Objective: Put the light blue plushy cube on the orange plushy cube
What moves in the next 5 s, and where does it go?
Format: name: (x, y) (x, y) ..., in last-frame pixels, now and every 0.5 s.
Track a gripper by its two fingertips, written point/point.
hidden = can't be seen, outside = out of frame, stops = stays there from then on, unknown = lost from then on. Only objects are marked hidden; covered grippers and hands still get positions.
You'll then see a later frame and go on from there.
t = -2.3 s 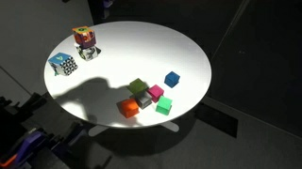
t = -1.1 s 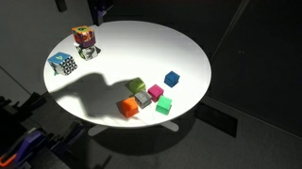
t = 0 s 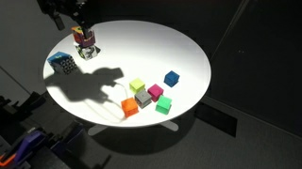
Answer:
gripper: (87, 38)/(63, 30) (77, 43)/(57, 36) (71, 48)/(51, 43) (70, 51)/(50, 48) (74, 50)/(55, 47) (74, 51)/(55, 48) (73, 52)/(54, 50) (68, 53)/(49, 51) (64, 54)/(46, 52) (65, 56)/(49, 53) (66, 58)/(50, 55)

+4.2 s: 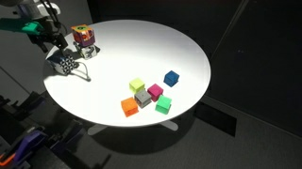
light blue patterned plush cube: (63, 64) (63, 64) (62, 63) (62, 63) (63, 62) (61, 57) (58, 50) (57, 41) (58, 31) (57, 20) (60, 13)
gripper: (64, 55)/(47, 53) (65, 57)/(49, 54) (66, 59)/(50, 56) (68, 62)/(53, 59) (68, 64)/(57, 62) (64, 59)/(57, 58) (60, 51)/(54, 51) (58, 41)/(52, 41) (59, 31)/(54, 31) (59, 19)/(53, 19) (59, 9)/(54, 9)

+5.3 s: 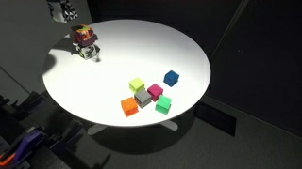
light blue patterned plush cube: (62, 11) (65, 13) (68, 15) (71, 16) (73, 17) (75, 18) stops
gripper: (63, 10)/(58, 9) (66, 13)/(62, 12) (69, 15)/(66, 14) (72, 16)/(68, 15) (74, 17)/(70, 16) (75, 17)/(71, 16) (76, 19)/(73, 18) (79, 20)/(72, 18) (81, 19)/(68, 15) (80, 17)/(66, 13) (78, 14)/(64, 10)

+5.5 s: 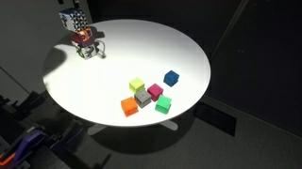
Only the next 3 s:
gripper: (77, 9)/(62, 5) (72, 7)/(57, 3) (63, 9)/(49, 5) (54, 7)/(40, 3) outside outside outside

